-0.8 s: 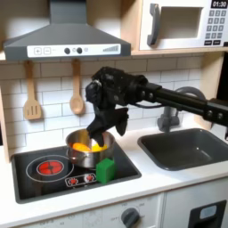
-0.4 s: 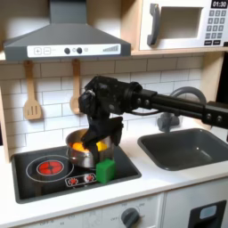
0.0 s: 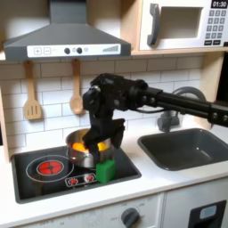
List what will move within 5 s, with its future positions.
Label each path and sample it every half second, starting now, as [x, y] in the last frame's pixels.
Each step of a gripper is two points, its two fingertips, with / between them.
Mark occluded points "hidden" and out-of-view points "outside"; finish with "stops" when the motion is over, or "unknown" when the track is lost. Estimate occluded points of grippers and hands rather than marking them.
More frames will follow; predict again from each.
gripper: [95, 153]/[113, 144] [106, 158]/[123, 149] [106, 165]/[122, 156] [101, 166]/[118, 156] [97, 171]/[113, 161] [97, 170]/[114, 162] [99, 170]/[116, 161] [99, 171]/[116, 163] [99, 173]/[116, 164] [99, 176]/[116, 166] [100, 176]/[116, 166]

